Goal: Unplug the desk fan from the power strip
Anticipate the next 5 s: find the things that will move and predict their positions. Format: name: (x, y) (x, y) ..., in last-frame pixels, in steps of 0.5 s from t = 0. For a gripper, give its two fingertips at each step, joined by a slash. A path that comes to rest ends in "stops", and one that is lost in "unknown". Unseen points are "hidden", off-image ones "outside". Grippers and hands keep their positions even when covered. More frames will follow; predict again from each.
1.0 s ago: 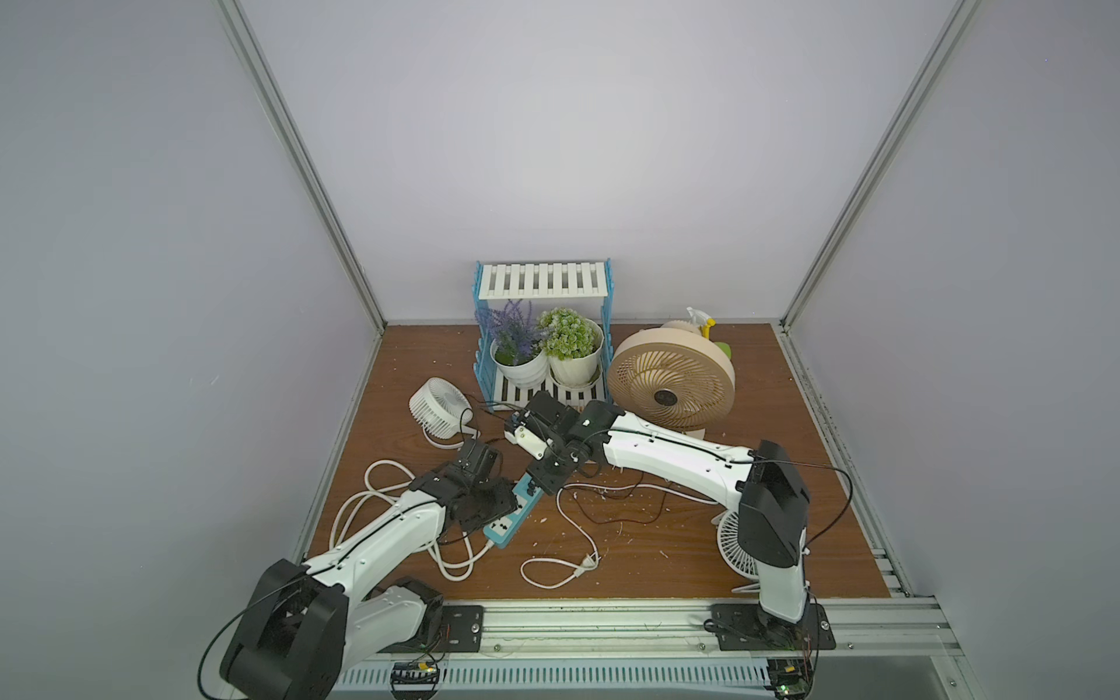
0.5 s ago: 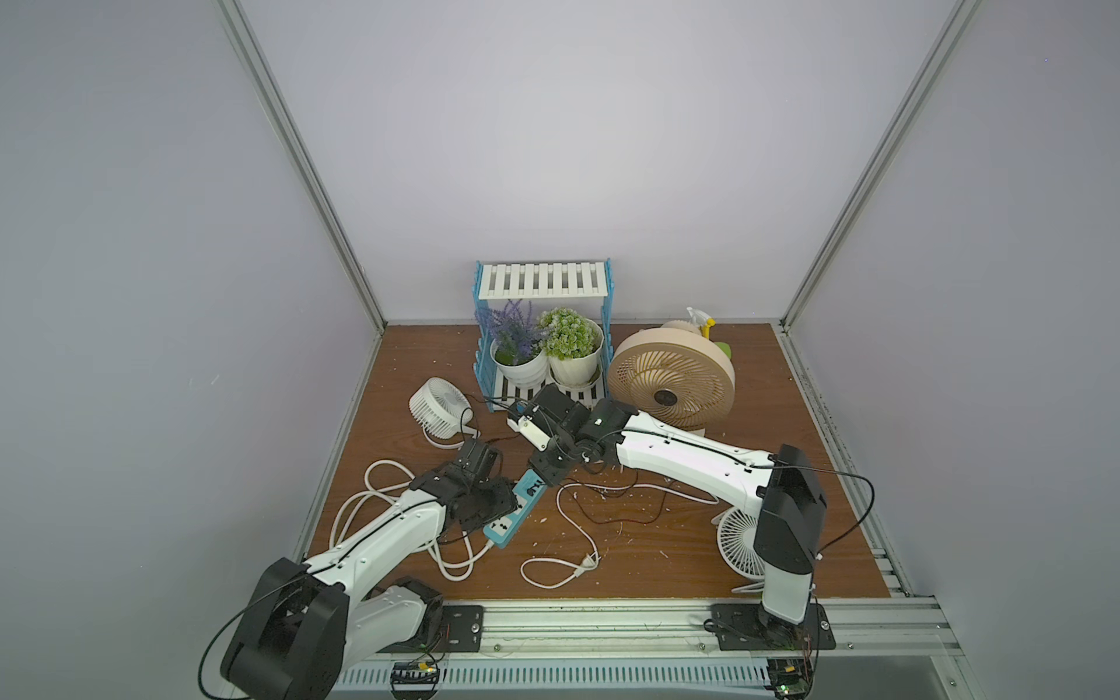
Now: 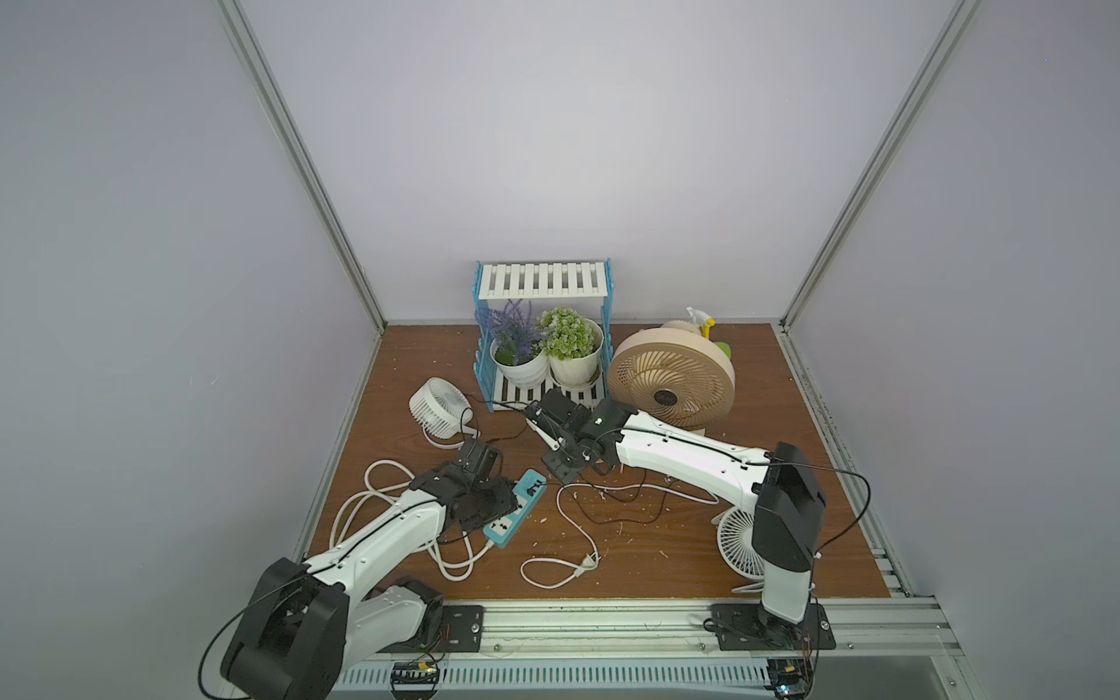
right gripper: (549, 474)/(563, 485) (545, 480)/(559, 490) (531, 486)/(544, 497) (527, 485)/(539, 495) (525, 485)/(537, 495) (526, 486)/(537, 495) stops

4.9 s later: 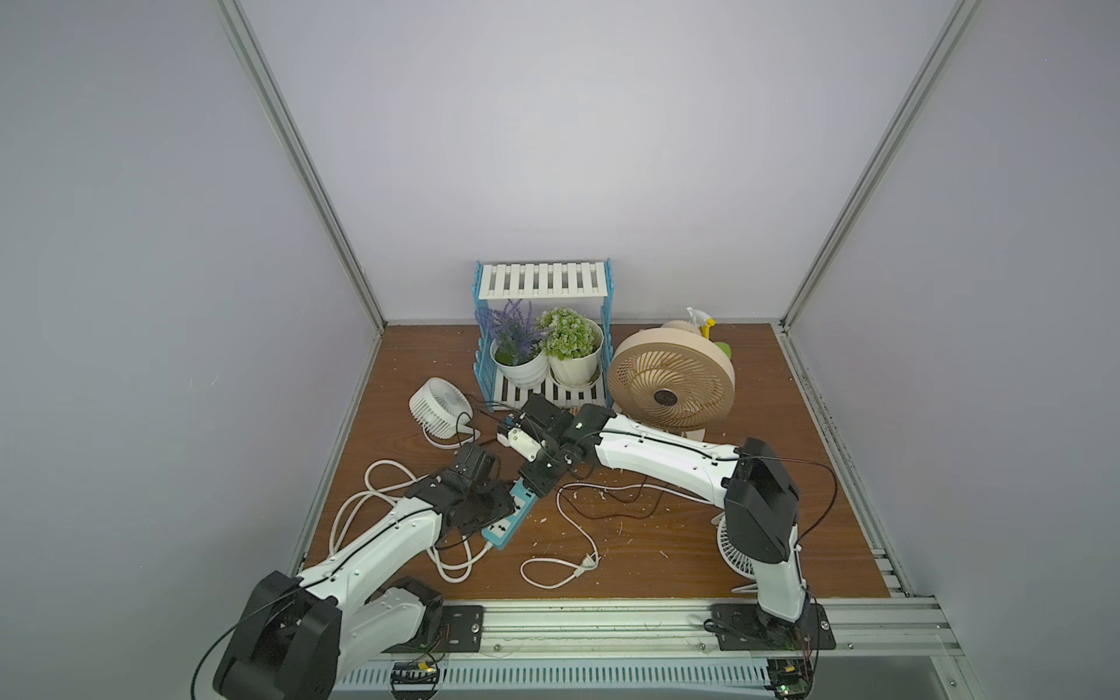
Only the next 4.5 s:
left gripper: (511, 511)/(501, 499) (511, 511)/(501, 499) (513, 511)/(502, 499) (500, 510)/(496, 493) (483, 482)/(476, 466) (454, 470)/(450, 456) (448, 461)/(441, 443) (459, 460)/(453, 442) (474, 459)/(470, 439) (478, 453)/(474, 432)
right gripper: (530, 486)/(541, 495) (545, 500)/(556, 508) (543, 513)/(555, 521) (576, 481)/(590, 488) (702, 446)/(703, 427) (747, 457)/(754, 441) (744, 456)/(753, 439) (729, 444)/(734, 422) (720, 444)/(723, 423) (716, 444)/(719, 425)

